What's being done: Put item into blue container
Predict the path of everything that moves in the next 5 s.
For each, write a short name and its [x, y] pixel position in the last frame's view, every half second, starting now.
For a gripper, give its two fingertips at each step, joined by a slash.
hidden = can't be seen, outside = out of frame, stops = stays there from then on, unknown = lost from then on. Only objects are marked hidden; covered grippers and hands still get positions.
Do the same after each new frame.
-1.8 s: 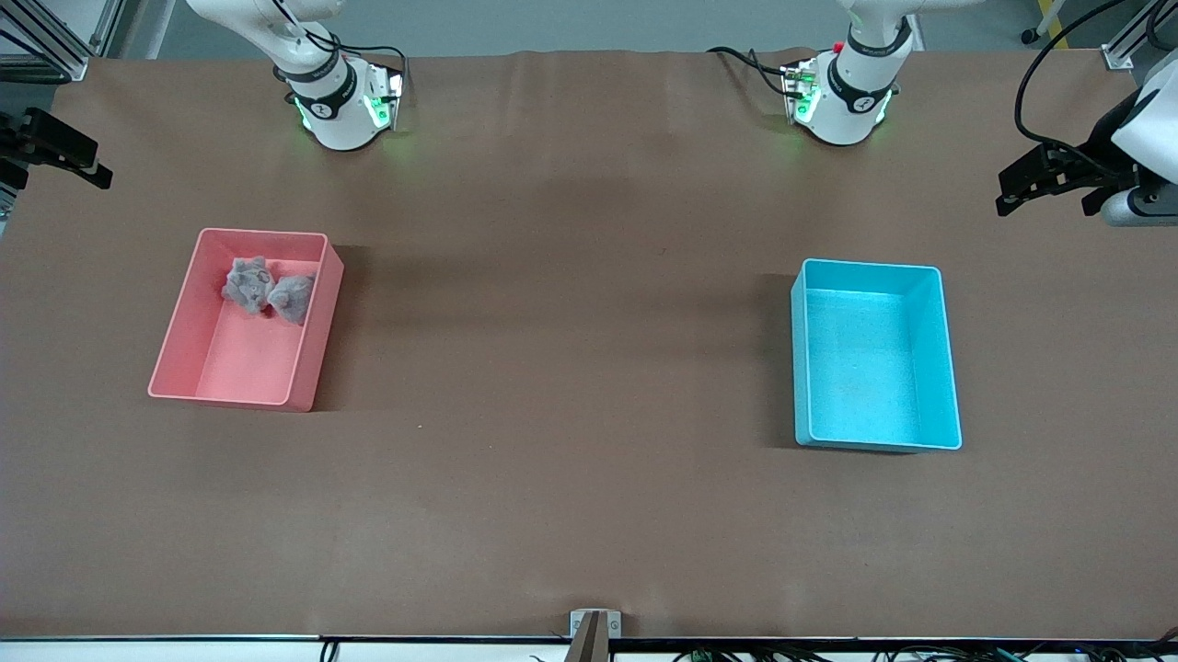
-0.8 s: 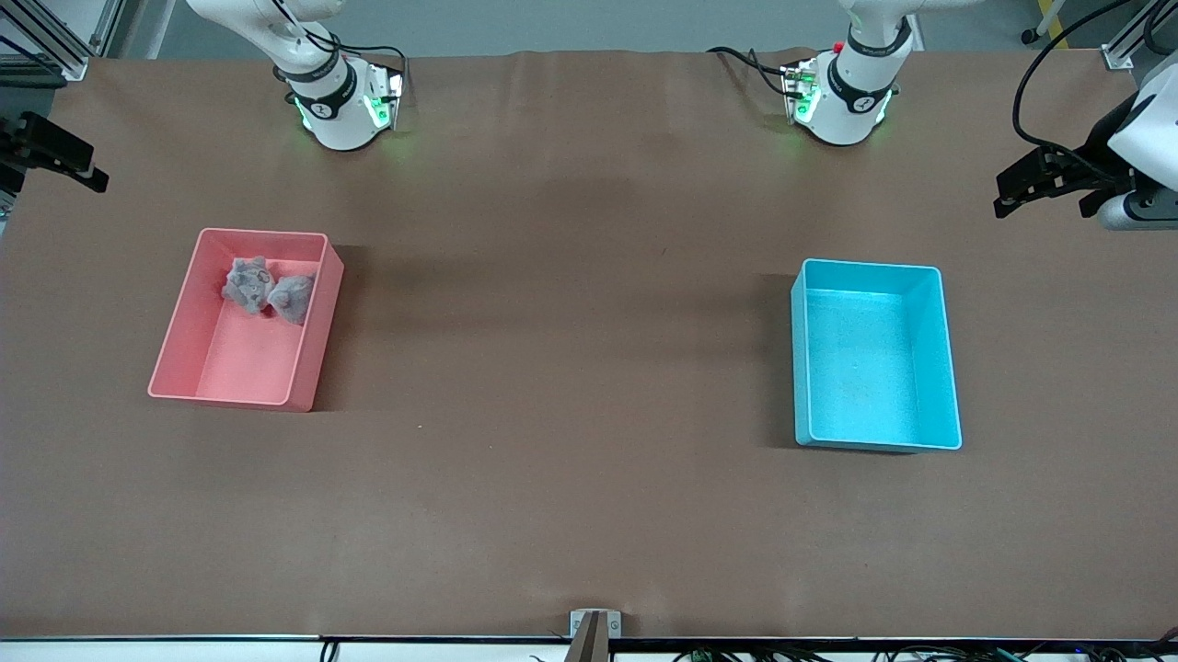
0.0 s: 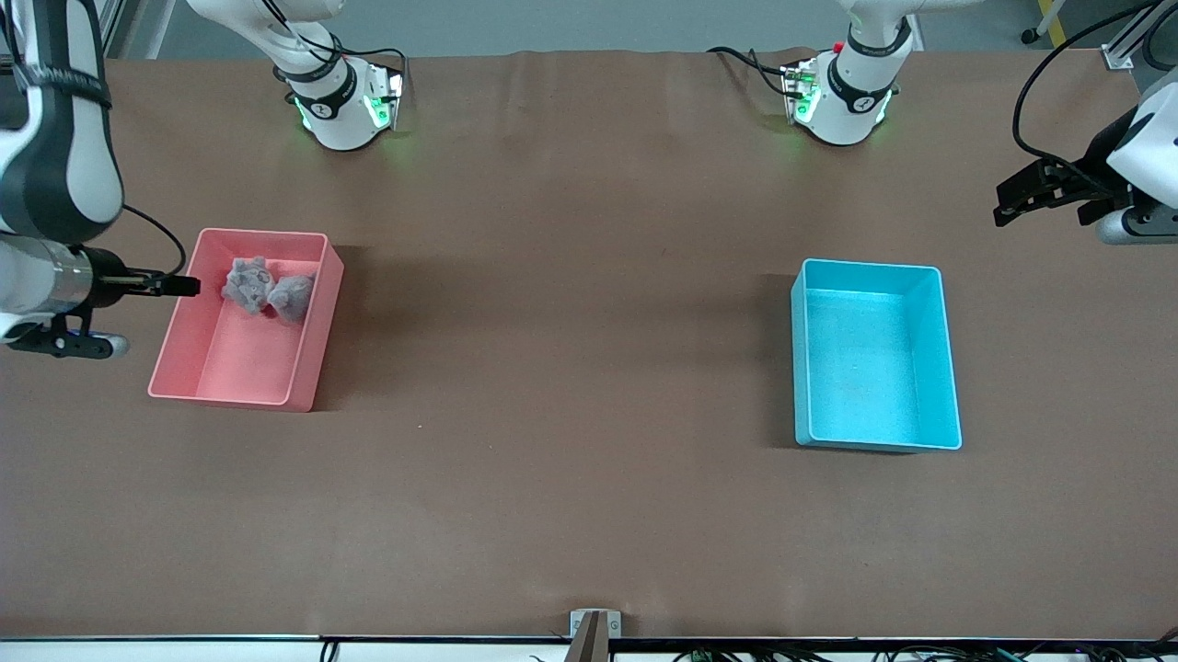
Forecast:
gray plush toy: [248, 283] [248, 283] [249, 284] [251, 285] [249, 281] [236, 283] [257, 292] [369, 308] [494, 319] [554, 331] [558, 339]
robot's left gripper: [999, 220]/[1077, 219] [1011, 221]/[1089, 218] [1015, 222]/[1093, 219] [1018, 222]/[1097, 219] [1032, 222]/[1110, 218] [1047, 221]/[1126, 218] [1044, 221]/[1123, 219] [1043, 221]/[1122, 219] [1043, 222]/[1122, 219] [1041, 224]/[1120, 222] [968, 260]/[1042, 262]
robot's right gripper: [136, 279]/[195, 286] [193, 277]/[240, 287] [226, 269]/[268, 280] [236, 277]/[275, 288] [246, 276]/[264, 281] [228, 278]/[241, 281] [240, 291]/[252, 297] [364, 303]/[374, 311] [514, 309]/[523, 318] [558, 328]/[564, 337] [549, 321]/[570, 351]

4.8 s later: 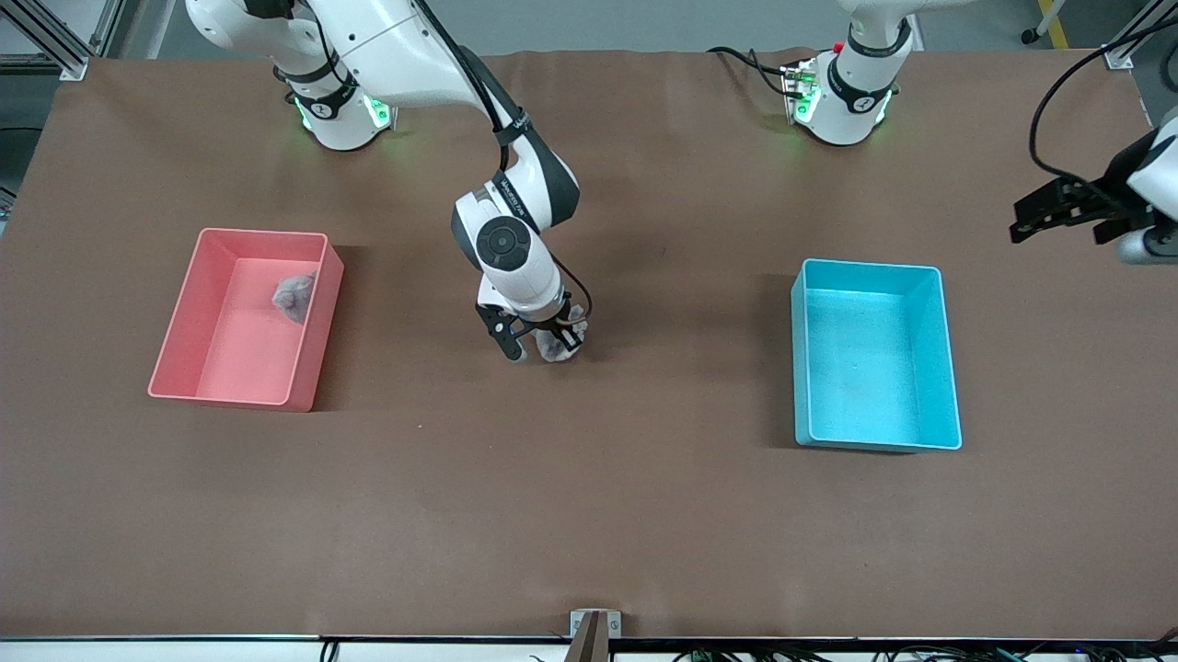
gray plush toy: [560, 336] [557, 341] [555, 346] [554, 348] [554, 348] [557, 347] [566, 347] [590, 361] [651, 379] [761, 380] [891, 361]
gray plush toy: [294, 296] [294, 296] [294, 296] [294, 296] [294, 296] [294, 296] [294, 293] [294, 290] [294, 287] [289, 284] [273, 287]
robot's left gripper: [1015, 237]/[1092, 238] [869, 303]/[936, 299] [699, 342]/[751, 320] [575, 359]/[613, 325] [549, 356]/[579, 320] [545, 360]/[572, 325] [552, 356]/[567, 340] [575, 369]/[585, 357] [636, 387]/[647, 374] [753, 391]/[769, 379] [887, 372]/[903, 363]
robot's right gripper: [559, 325]/[571, 342] [513, 326]/[542, 365] [364, 323]/[401, 361] [243, 292]/[283, 321] [255, 277]/[290, 304] [261, 277]/[294, 304] [275, 276]/[307, 303] [278, 275]/[310, 301] [288, 282]/[303, 293] [288, 284]/[295, 289] [258, 288]/[266, 293]

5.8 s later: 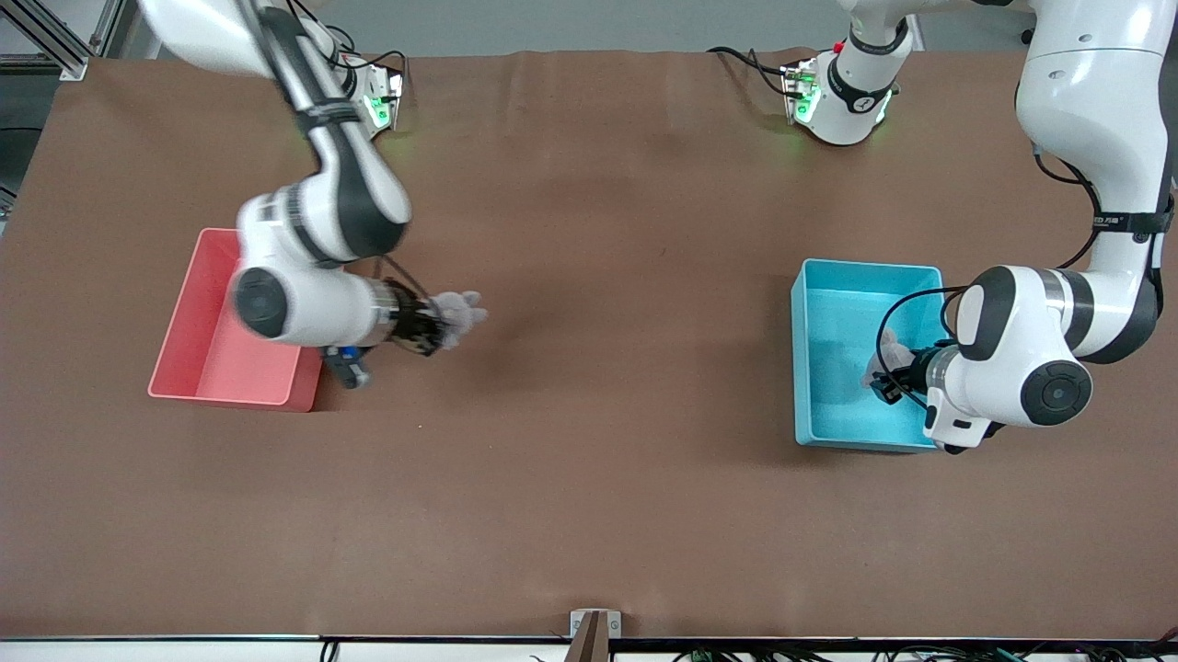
gray plush toy: [455, 318] [522, 335] [562, 345] [566, 344] [563, 343] [562, 345] [561, 347] [559, 349] [584, 359] [681, 351] [826, 328]
robot's left gripper: [881, 377]/[912, 357] [878, 384]/[923, 354] [809, 378]/[850, 341] [725, 386]/[754, 342] [642, 376]/[663, 331] [557, 356]/[572, 312] [555, 367]/[563, 324] [551, 356]/[559, 334] [570, 362]/[575, 351] [672, 359]/[679, 351] [832, 331]/[843, 325]
robot's right gripper: [432, 314]/[438, 322] [532, 329]/[536, 337] [554, 333]/[561, 348] [542, 326]/[566, 367] [441, 344]/[482, 378] [262, 350]/[318, 367] [112, 334]/[177, 338] [59, 314]/[126, 318] [43, 301]/[111, 305] outside/[71, 294] [14, 286]/[84, 291]

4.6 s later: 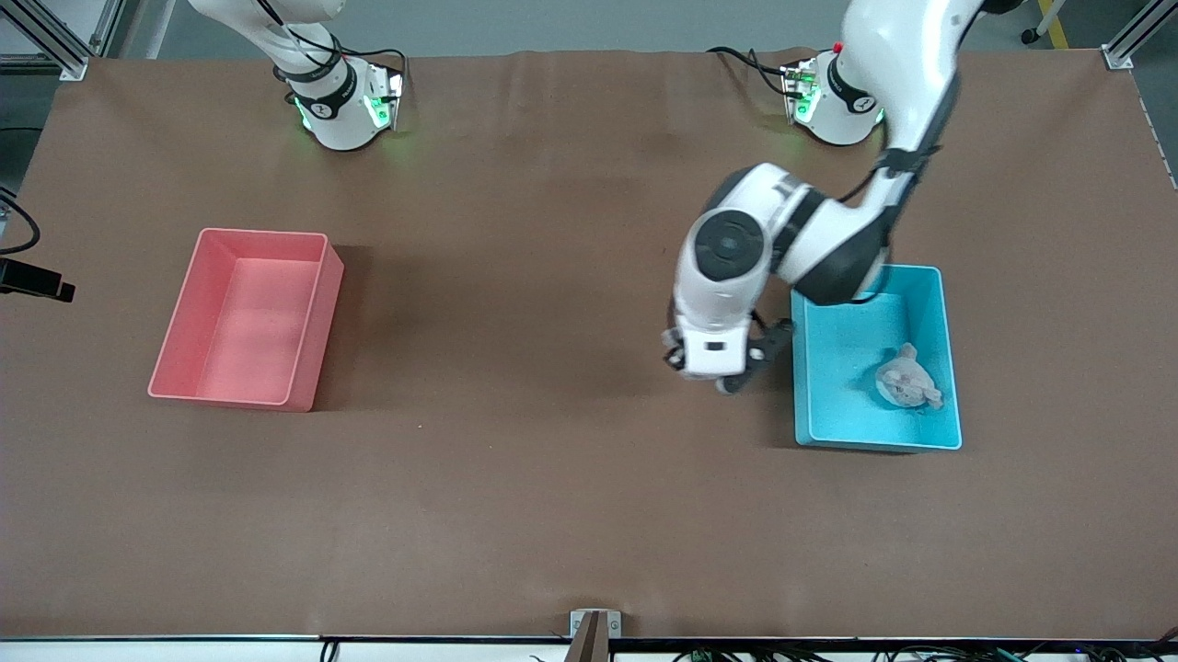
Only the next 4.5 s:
gray plush toy: [694, 349] [843, 325] [847, 324] [845, 332] stops
robot's left gripper: [690, 355]/[698, 347] [842, 330]/[853, 324] [848, 321]/[872, 305] [859, 323]/[909, 290] [917, 309]/[977, 275] [958, 302]/[1030, 284] [969, 239]/[1052, 233] [982, 226]/[1064, 222] [963, 228]/[1045, 225] [990, 219]/[1068, 212]
robot's right gripper: outside/[70, 294] [15, 285]/[85, 290] [16, 265]/[88, 268] [7, 239]/[81, 241] [29, 225]/[101, 226] [4, 206]/[80, 207] outside/[63, 187] outside/[39, 177] outside/[47, 174] outside/[69, 175]

